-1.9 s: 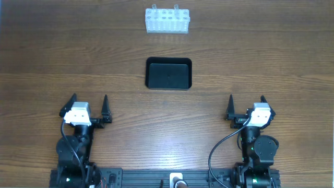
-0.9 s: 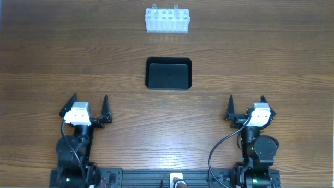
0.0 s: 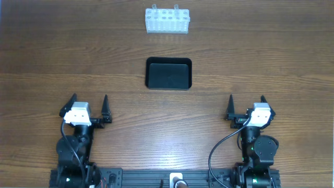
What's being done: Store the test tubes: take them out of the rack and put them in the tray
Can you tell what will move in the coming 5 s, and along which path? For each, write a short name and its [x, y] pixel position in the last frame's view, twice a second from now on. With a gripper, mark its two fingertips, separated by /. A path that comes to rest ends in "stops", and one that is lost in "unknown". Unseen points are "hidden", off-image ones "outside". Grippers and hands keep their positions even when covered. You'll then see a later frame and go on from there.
robot's left gripper: [77, 94]/[106, 95] [76, 83]/[106, 86] [96, 72]/[122, 77] [116, 35]/[141, 43] [143, 16]/[166, 25] [153, 5]/[175, 14] [153, 8]/[170, 14] [150, 9]/[167, 14] [152, 7]/[169, 11] [153, 7]/[167, 10] [154, 7]/[164, 9]

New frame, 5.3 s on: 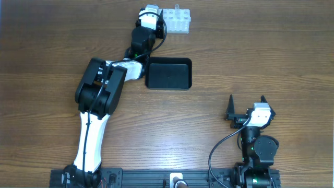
robot's left gripper: [154, 7]/[164, 9] [155, 7]/[162, 9] [156, 7]/[161, 8] [158, 8]/[160, 8] [158, 6]/[160, 6] outside outside [163, 30]/[165, 31] [161, 51]/[164, 52] [159, 60]/[162, 60] [158, 60]/[160, 60]

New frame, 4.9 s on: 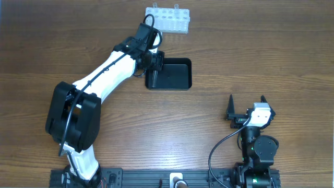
robot's left gripper: [158, 60]/[160, 60] [154, 59]/[161, 60] [154, 24]/[169, 25] outside outside outside outside outside outside outside outside

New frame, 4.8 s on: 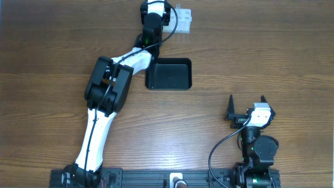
clear test tube: hidden hidden hidden hidden hidden hidden [148, 33] [157, 47] [162, 64] [161, 73] [160, 75]
robot's left gripper: outside outside outside outside outside outside outside [159, 29]/[162, 29] [166, 47]/[168, 47] [165, 54]/[167, 55] [164, 58]/[167, 59]

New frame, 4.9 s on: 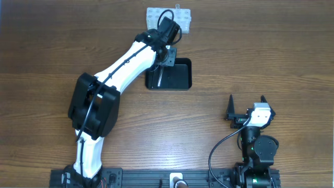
robot's left gripper: [164, 57]/[167, 58] [161, 59]/[169, 60] [146, 39]/[171, 41] outside [73, 38]/[107, 42] [67, 79]/[99, 82] [79, 89]/[107, 92] [83, 94]/[110, 96] stops

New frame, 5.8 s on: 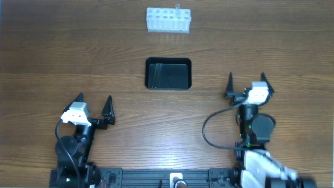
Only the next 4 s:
robot's right gripper: [232, 73]/[261, 72] [209, 50]/[236, 43] [175, 34]/[199, 24] [175, 22]/[200, 17] [172, 16]/[196, 14] [172, 13]/[197, 13] [175, 12]/[199, 13] [175, 14]/[198, 15] [171, 8]/[194, 8]

